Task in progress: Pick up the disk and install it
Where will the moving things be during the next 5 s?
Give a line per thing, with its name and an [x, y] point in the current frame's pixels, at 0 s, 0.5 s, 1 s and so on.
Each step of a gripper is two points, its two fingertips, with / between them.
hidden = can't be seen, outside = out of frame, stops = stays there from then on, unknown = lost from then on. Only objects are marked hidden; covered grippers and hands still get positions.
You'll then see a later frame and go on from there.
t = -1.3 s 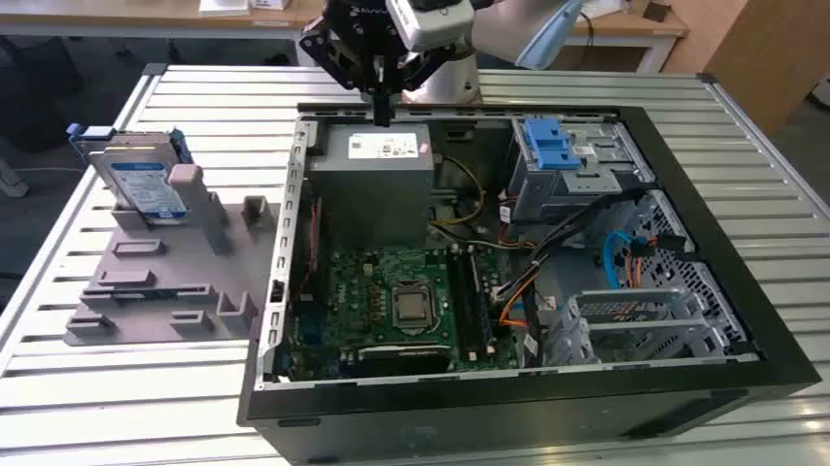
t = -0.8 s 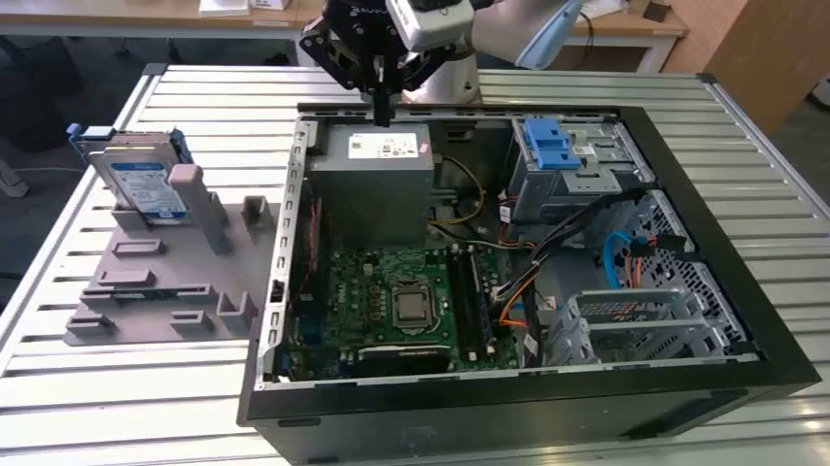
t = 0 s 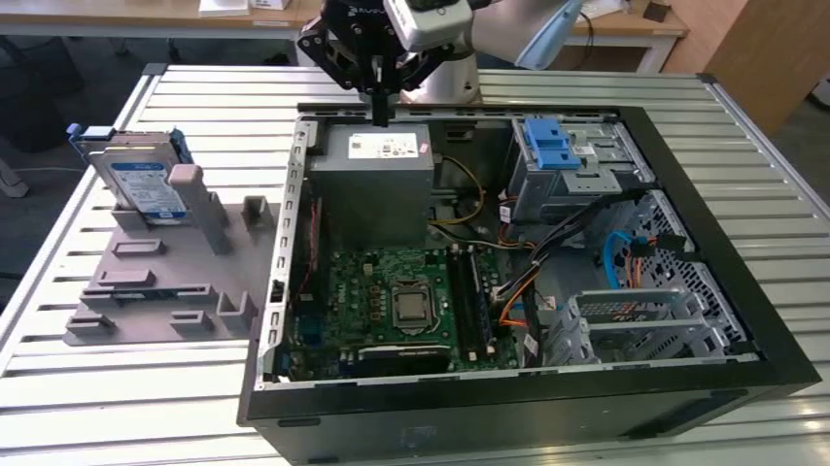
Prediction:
gripper: [384, 124]/[383, 124] [374, 123]/[373, 123] [365, 123]/[365, 123] [359, 121]/[358, 121] [356, 119]/[355, 119] [346, 117]/[345, 117] [338, 117]/[337, 117] [331, 116]/[331, 116] [324, 116]/[324, 116] [319, 116]/[318, 116] [313, 116]/[313, 116]

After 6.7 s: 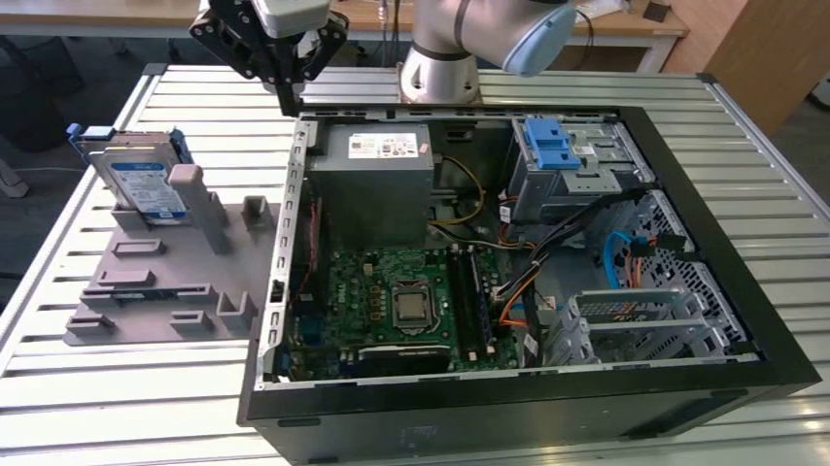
gripper: [296, 114]/[295, 114] [292, 111]/[292, 111] [287, 111]/[287, 111] [279, 111]/[278, 111] [268, 112]/[268, 112] [260, 112]/[259, 112] [252, 111]/[251, 111] [247, 111]/[247, 111] [242, 110]/[241, 110] [234, 110]/[233, 110] [224, 109]/[224, 109]

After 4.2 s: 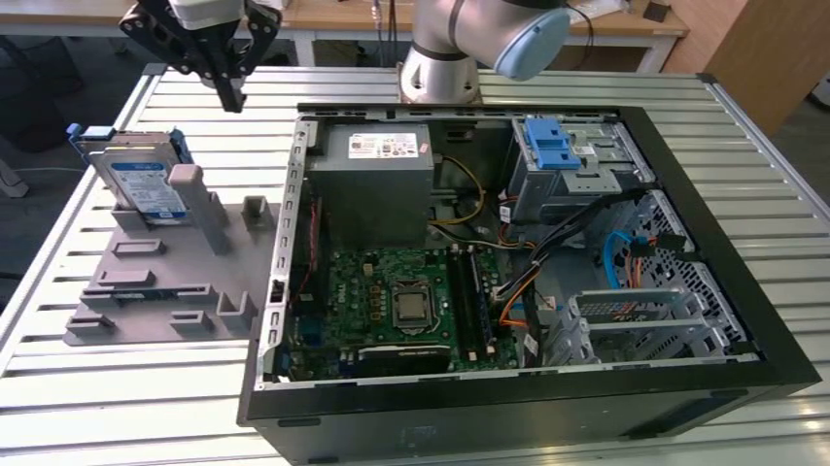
gripper: [239, 110]/[238, 110] [230, 110]/[230, 110] [221, 109]/[220, 109] [211, 107]/[211, 107] [202, 105]/[202, 105] [192, 104]/[192, 104] [185, 103]/[184, 103] [176, 103]/[175, 103] [168, 104]/[167, 104] [161, 104]/[160, 104] [152, 104]/[152, 104]

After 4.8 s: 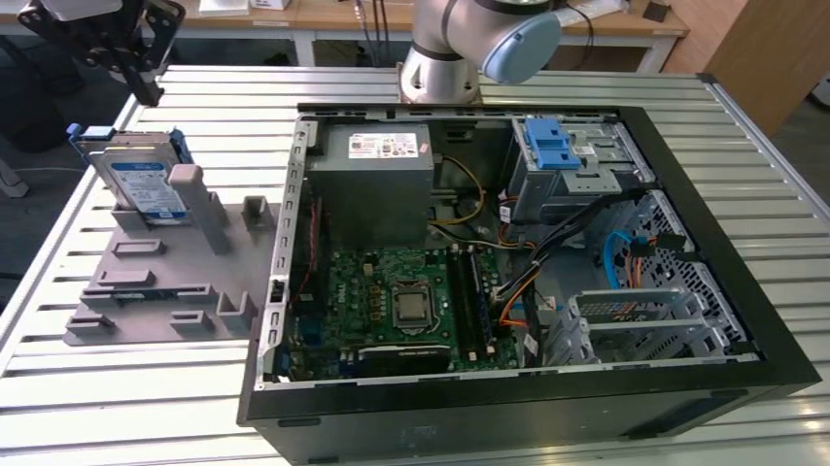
gripper: [156, 104]/[155, 104] [146, 105]/[146, 105] [135, 105]/[135, 105] [127, 105]/[126, 105] [120, 106]/[120, 106] [114, 106]/[114, 106] [107, 107]/[107, 107] [101, 108]/[100, 108] [95, 109]/[94, 109] [89, 110]/[88, 110] [83, 111]/[83, 111]

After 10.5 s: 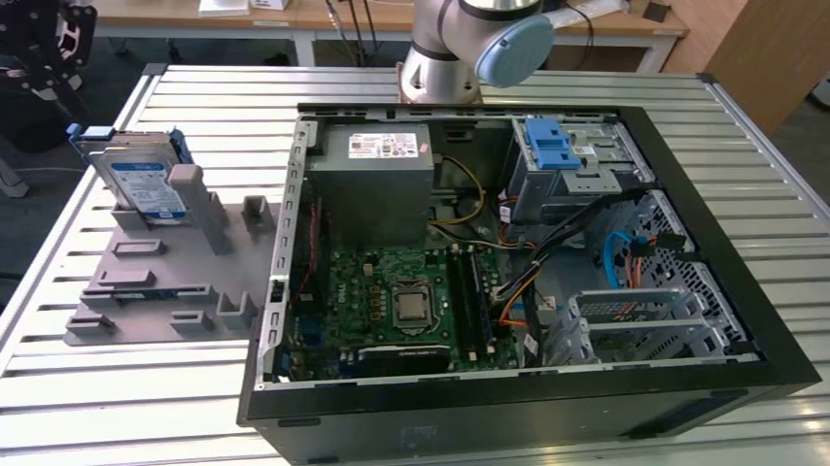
gripper: [80, 116]/[79, 116] [80, 116]/[79, 117] [79, 117]/[79, 117] [79, 118]/[78, 118] [78, 118]/[78, 119] [81, 118]/[80, 118] [85, 122]/[85, 122] [89, 125]/[88, 125] [100, 120]/[86, 135] [105, 119]/[84, 143] [109, 117]/[83, 153]

